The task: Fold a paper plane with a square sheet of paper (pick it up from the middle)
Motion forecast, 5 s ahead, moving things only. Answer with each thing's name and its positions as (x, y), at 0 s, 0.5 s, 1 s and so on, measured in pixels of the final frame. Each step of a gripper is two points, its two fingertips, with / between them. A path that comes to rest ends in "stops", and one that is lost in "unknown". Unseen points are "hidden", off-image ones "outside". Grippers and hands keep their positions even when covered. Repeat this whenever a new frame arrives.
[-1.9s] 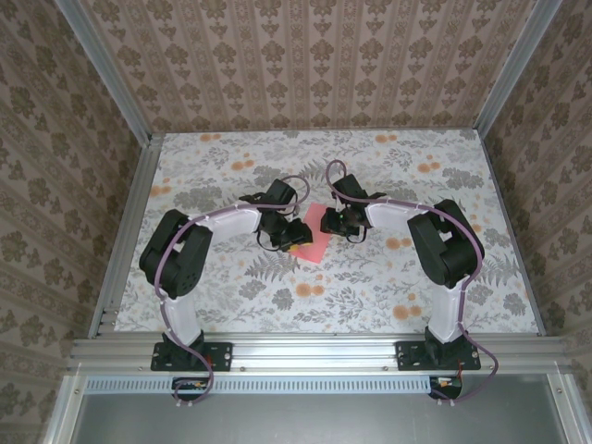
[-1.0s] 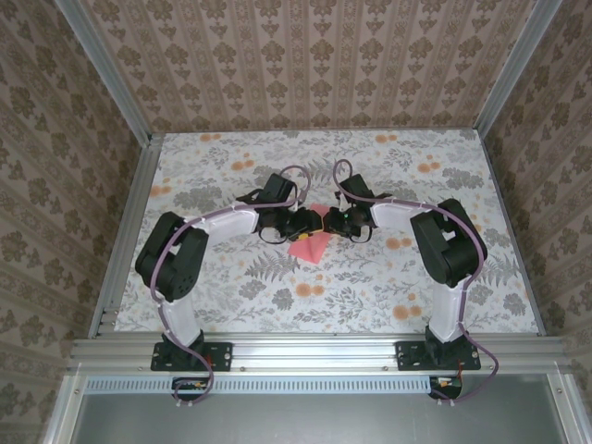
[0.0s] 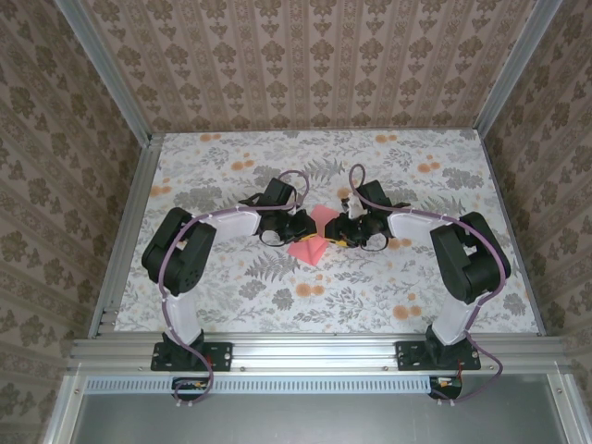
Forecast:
robot's left gripper: (312, 235)/(315, 233) (312, 235)/(315, 233) (312, 235)/(316, 233) (314, 239)/(318, 236) (316, 239)/(320, 237) (317, 240)/(322, 238) (319, 242)/(323, 240) (319, 244)/(323, 242) stops

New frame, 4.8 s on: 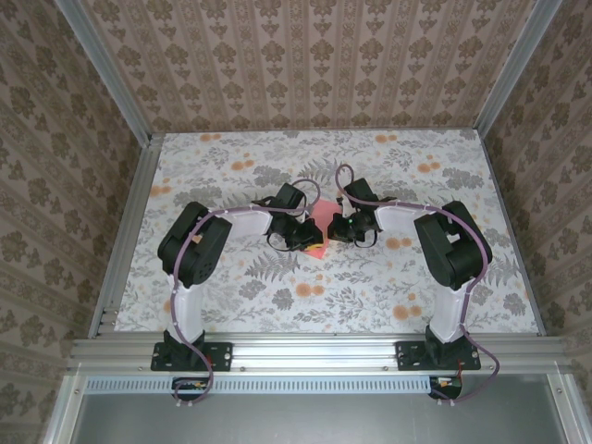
robot's left gripper: (319, 246)/(322, 245) (319, 248)/(321, 247) (318, 248)/(321, 247) (319, 248)/(321, 247) (319, 248)/(321, 247) (319, 248)/(321, 247) (314, 232)/(317, 230) (315, 229)/(318, 227) (311, 232)/(314, 231) (312, 223)/(315, 221) (305, 224)/(308, 223)

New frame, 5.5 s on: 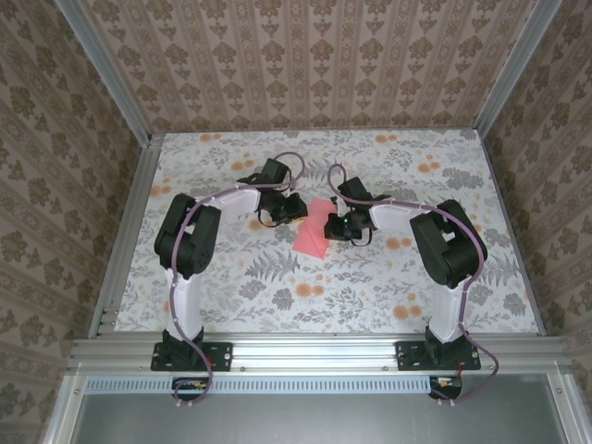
robot's left gripper: (302, 218)/(305, 217) (316, 233)/(319, 232) stops
robot's right gripper: (326, 237)/(328, 237) (326, 237)/(328, 237) (326, 237)/(328, 237) (326, 238)/(328, 239) (316, 255)/(319, 255) (316, 250)/(318, 250) (316, 252)/(319, 252) (317, 252)/(320, 252) (327, 251)/(331, 251) (321, 246)/(328, 246) (330, 237)/(339, 240)

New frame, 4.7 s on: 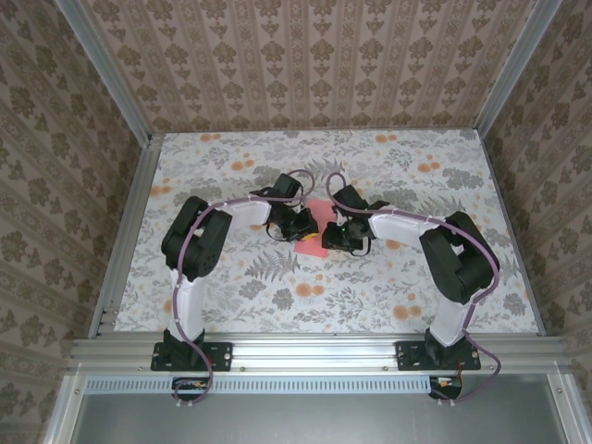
pink folded paper: (316, 228) (315, 228) (313, 231) (311, 232) (311, 232) (309, 232) (307, 232) (305, 232) stops
robot's left gripper: (313, 236)/(316, 235) (313, 236)/(319, 233) (309, 240)/(314, 237) (307, 239)/(313, 236) (307, 237)/(313, 234) (304, 245)/(310, 242) (302, 249)/(307, 247) (302, 250)/(306, 248) (302, 249)/(306, 248) (309, 234)/(312, 233) (309, 235)/(311, 234)
robot's right gripper: (325, 245)/(333, 247) (330, 233)/(338, 235) (325, 233)/(332, 235) (322, 237)/(329, 238) (318, 240)/(322, 240) (320, 240)/(321, 240) stops

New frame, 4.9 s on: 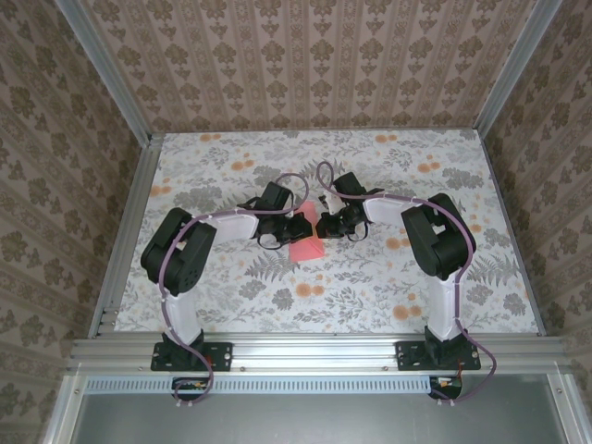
robot's left gripper: (309, 236)/(311, 235) (307, 238)/(309, 237) (306, 239)/(308, 238) (306, 239)/(307, 238) (306, 239)/(307, 238) (305, 239)/(307, 238) (306, 239)/(307, 238) (305, 240)/(307, 239) (293, 236)/(295, 234) (285, 229)/(287, 228) (302, 237)/(304, 236)
robot's right gripper: (317, 236)/(319, 236) (317, 236)/(319, 236) (316, 235)/(320, 235) (319, 242)/(322, 242) (312, 254)/(314, 254) (314, 251)/(316, 251) (317, 250)/(319, 250) (321, 251)/(322, 251) stops

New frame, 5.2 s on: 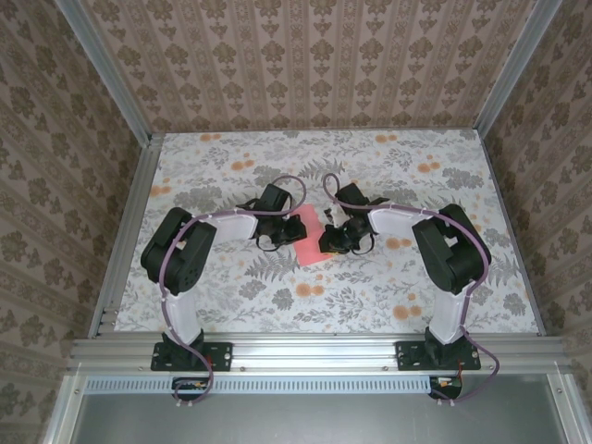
pink folded paper: (307, 235) (307, 235) (307, 235) (306, 235) (304, 234) (304, 234) (305, 234) (305, 233) (306, 233) (304, 232) (295, 229)
robot's left gripper: (302, 237)/(304, 237) (302, 238)/(304, 237) (301, 238)/(302, 238) (300, 238)/(302, 238) (297, 237)/(301, 235) (290, 241)/(301, 236) (293, 244)/(305, 236) (297, 241)/(306, 233) (302, 236)/(307, 231) (301, 235)/(301, 234) (282, 210)/(282, 210)
robot's right gripper: (320, 252)/(324, 252) (309, 250)/(312, 250) (313, 252)/(316, 252) (330, 256)/(333, 257) (326, 245)/(331, 246) (311, 232)/(318, 232) (311, 232)/(317, 233) (315, 233)/(321, 235) (315, 232)/(321, 235) (321, 224)/(332, 229) (340, 202)/(362, 211)

